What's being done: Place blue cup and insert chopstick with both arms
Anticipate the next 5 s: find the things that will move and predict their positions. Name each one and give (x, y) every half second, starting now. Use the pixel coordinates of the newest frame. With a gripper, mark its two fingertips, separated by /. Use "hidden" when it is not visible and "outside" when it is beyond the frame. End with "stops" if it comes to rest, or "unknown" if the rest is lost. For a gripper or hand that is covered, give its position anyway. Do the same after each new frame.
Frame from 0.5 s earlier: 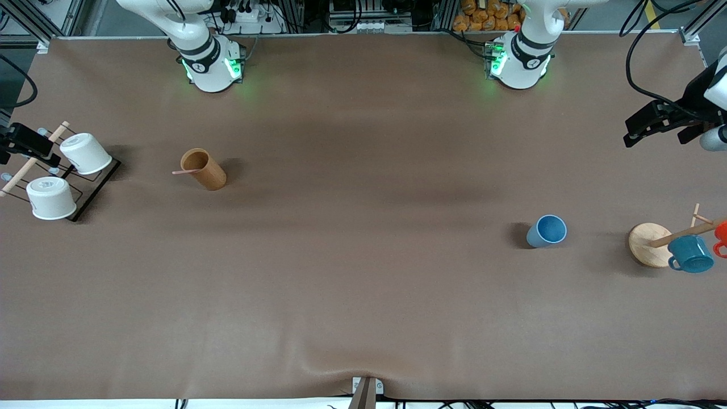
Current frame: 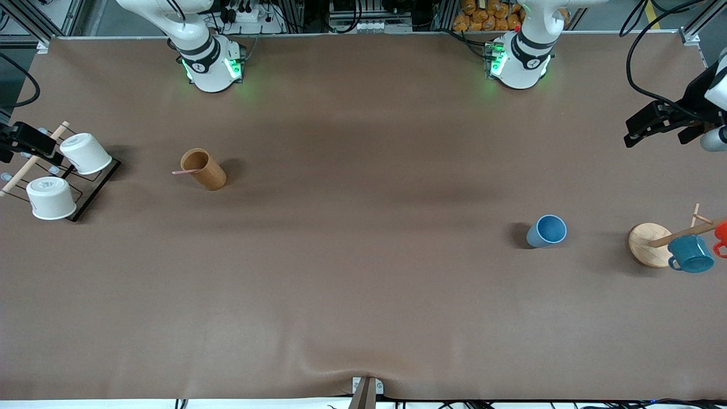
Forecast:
blue plastic cup: (546, 232) (546, 232) (546, 232) (546, 232) (546, 232) (546, 233) (516, 225) (440, 199) (391, 179) (367, 171) (361, 169)
pink chopstick: (193, 172) (193, 172) (193, 172) (193, 172) (193, 172) (193, 172) (193, 171) (190, 169) (165, 147) (167, 146) (202, 152)
robot's left gripper: (628, 144)/(678, 140) (613, 166)/(659, 163) (586, 203)/(624, 199) (562, 223)/(595, 219) (556, 231)/(575, 229) (564, 234)/(566, 234) (530, 224)/(532, 224) (453, 196)/(455, 196) (400, 170)/(401, 170) (373, 162)/(374, 162) (365, 165)/(375, 160)
robot's right gripper: (13, 159)/(60, 162) (59, 172)/(100, 174) (110, 183)/(143, 184) (154, 181)/(181, 184) (167, 177)/(183, 178) (170, 171)/(183, 172) (175, 171)/(182, 172) (175, 169)/(178, 169) (142, 142)/(145, 142) (127, 133)/(130, 133) (166, 146)/(169, 147)

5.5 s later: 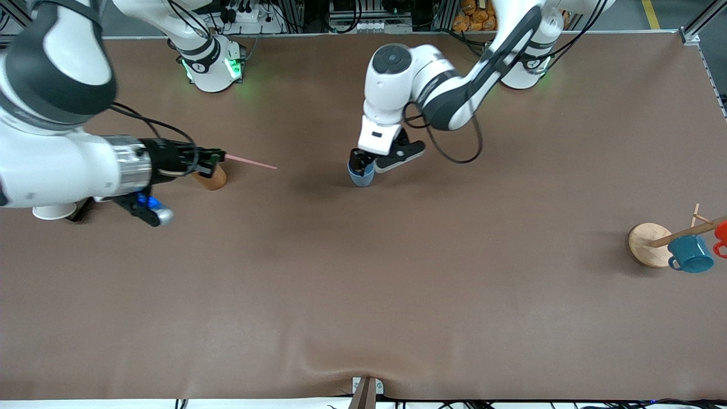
pink chopstick: (248, 161) (296, 154) (335, 163) (347, 162) (353, 168) stops
robot's left gripper: (361, 173)/(389, 161) (390, 184)/(420, 166) (439, 203)/(472, 185) (497, 216)/(534, 202) (546, 208)/(587, 195) (582, 184)/(629, 176) (620, 158)/(668, 155) (621, 147)/(671, 144) stops
robot's right gripper: (222, 153)/(224, 155) (278, 147)/(281, 149) (321, 155)/(323, 157) (331, 152)/(334, 154) (341, 151)/(351, 161) (263, 142)/(288, 170) (147, 163)/(175, 182) (82, 154)/(122, 159) (77, 141)/(118, 144) (61, 150)/(104, 153) (58, 156)/(101, 159)

